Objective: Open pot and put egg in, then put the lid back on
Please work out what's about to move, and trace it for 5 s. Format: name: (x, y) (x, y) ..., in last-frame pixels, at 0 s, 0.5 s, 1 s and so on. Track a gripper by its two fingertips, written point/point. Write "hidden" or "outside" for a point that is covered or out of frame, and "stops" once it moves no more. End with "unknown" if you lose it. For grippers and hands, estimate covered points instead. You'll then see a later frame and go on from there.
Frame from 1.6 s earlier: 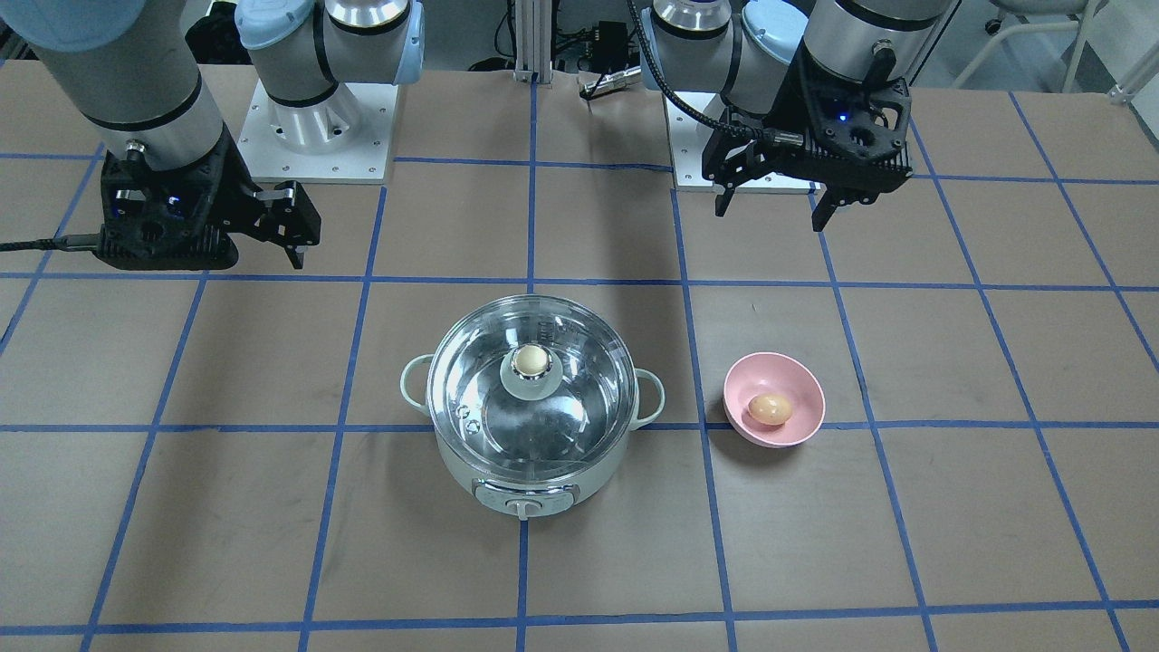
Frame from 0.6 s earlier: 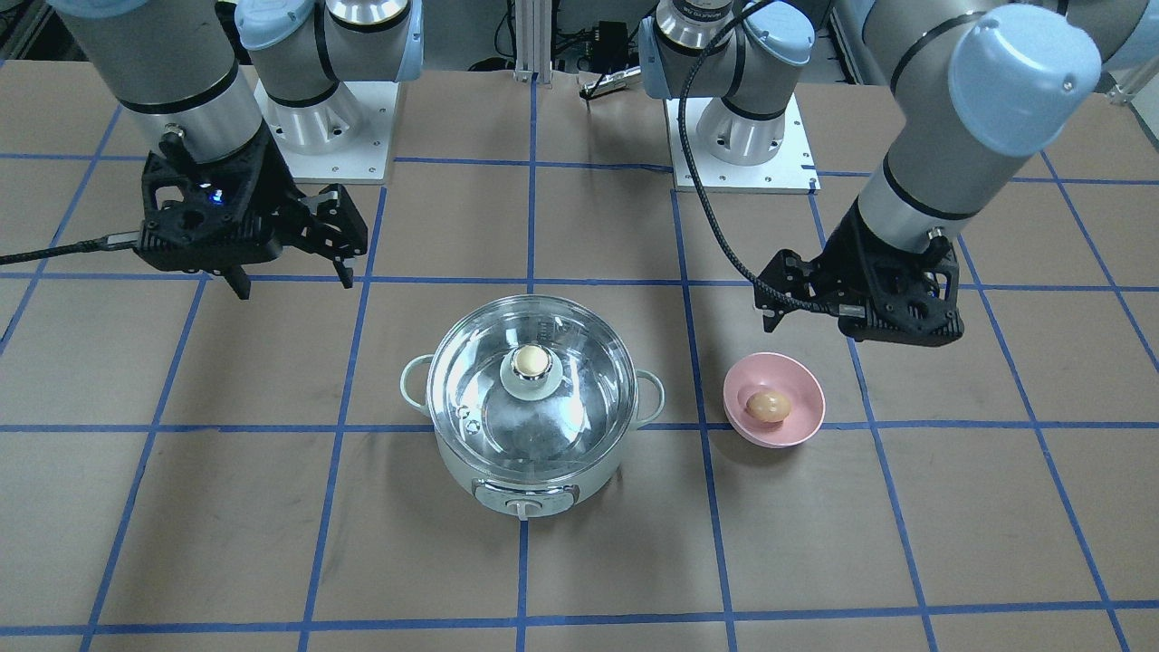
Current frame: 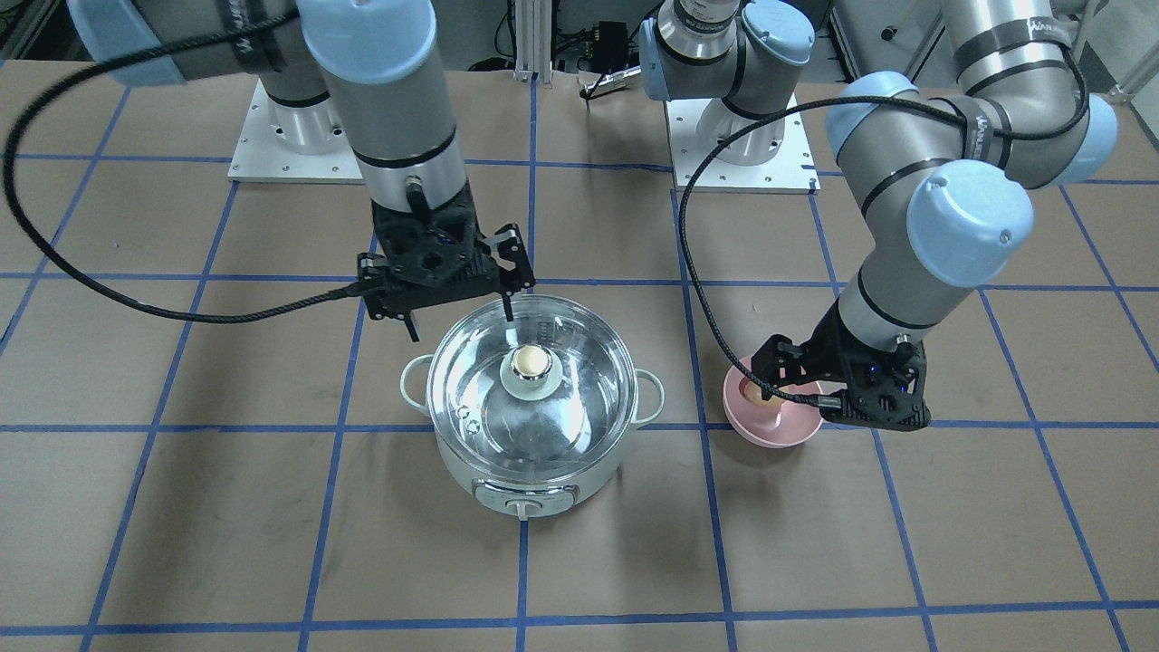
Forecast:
glass pot lid: (532, 386) (532, 386) (532, 386) (532, 386) (517, 383) (461, 371) (405, 359) (337, 345) (240, 326) (197, 316) (197, 316)
robot's left gripper: (842, 400)/(767, 392) (826, 393)/(760, 389) (805, 379)/(745, 379) (803, 388)/(742, 388) (801, 395)/(741, 395) (800, 401)/(741, 400) (799, 407)/(740, 407) (799, 411)/(740, 410) (800, 410)/(741, 409) (799, 400)/(740, 399) (798, 396)/(739, 395)
robot's right gripper: (507, 317)/(422, 336) (566, 351)/(489, 376) (564, 360)/(492, 384) (562, 361)/(500, 381) (564, 363)/(510, 382) (557, 365)/(518, 379) (518, 349)/(474, 362) (342, 322)/(291, 332) (239, 305)/(183, 312) (221, 296)/(165, 302) (219, 296)/(164, 303)

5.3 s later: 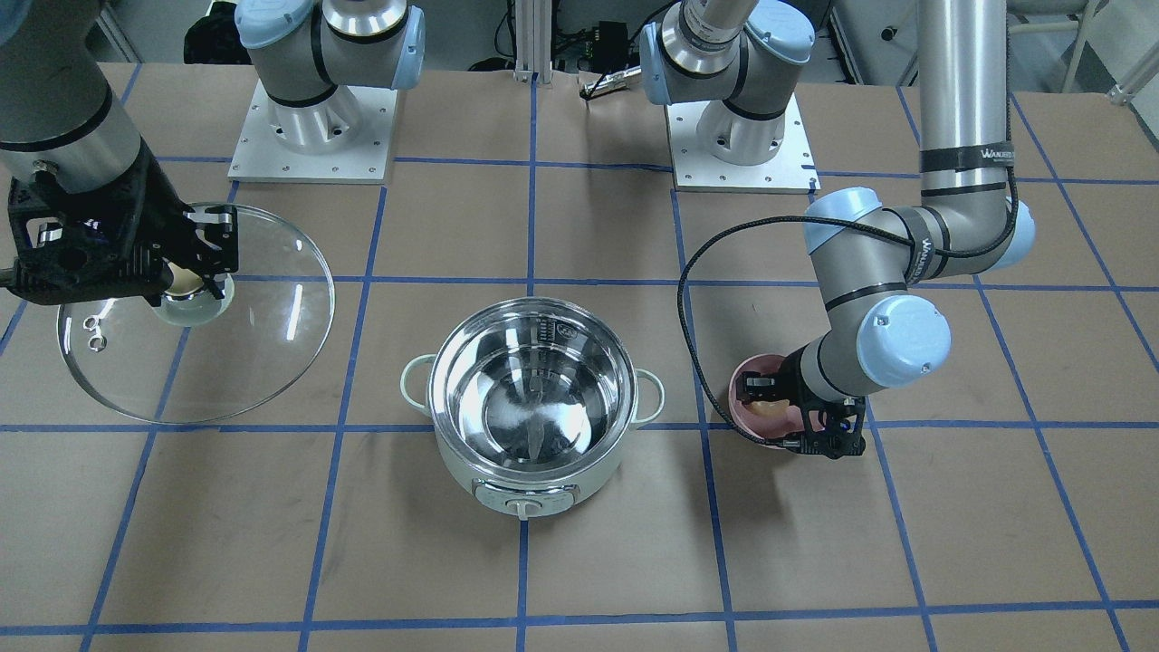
glass pot lid: (197, 315) (194, 314) (181, 313) (159, 313) (137, 313) (127, 312) (124, 312) (132, 313) (275, 331) (418, 350) (497, 364)
brown egg: (773, 406) (774, 407) (737, 399) (664, 383) (590, 367) (572, 379) (573, 391) (581, 385) (577, 380) stops
robot's left gripper: (791, 397)/(743, 396) (785, 397)/(746, 396) (803, 400)/(761, 399) (776, 375)/(731, 372) (641, 358)/(593, 355) (555, 371)/(506, 366) (567, 367)/(493, 358) (681, 364)/(605, 353) (796, 312)/(718, 306) (806, 255)/(725, 255) (805, 204)/(720, 206)
robot's right gripper: (220, 295)/(165, 302) (218, 296)/(163, 302) (204, 297)/(148, 304) (177, 298)/(121, 305) (154, 297)/(97, 305) (143, 296)/(85, 304) (141, 295)/(84, 302) (144, 293)/(86, 300) (267, 306)/(213, 318) (461, 318)/(417, 334) (530, 331)/(491, 350)

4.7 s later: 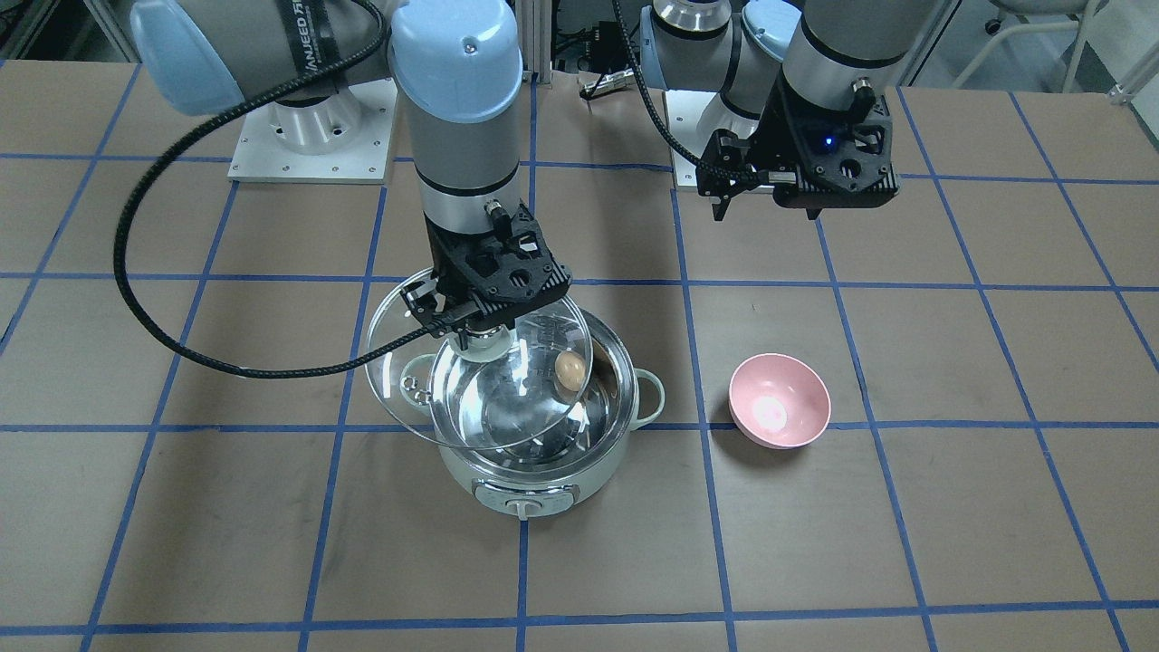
glass pot lid: (480, 359) (509, 368) (526, 375) (531, 379) stops
robot's right gripper: (502, 325)/(462, 343) (536, 337)/(498, 356) (553, 345)/(517, 366) (555, 349)/(520, 369) (556, 353)/(520, 374) (557, 355)/(521, 376) (557, 358)/(522, 379) (562, 357)/(520, 385) (561, 355)/(518, 382) (461, 337)/(391, 365) (287, 301)/(187, 316)

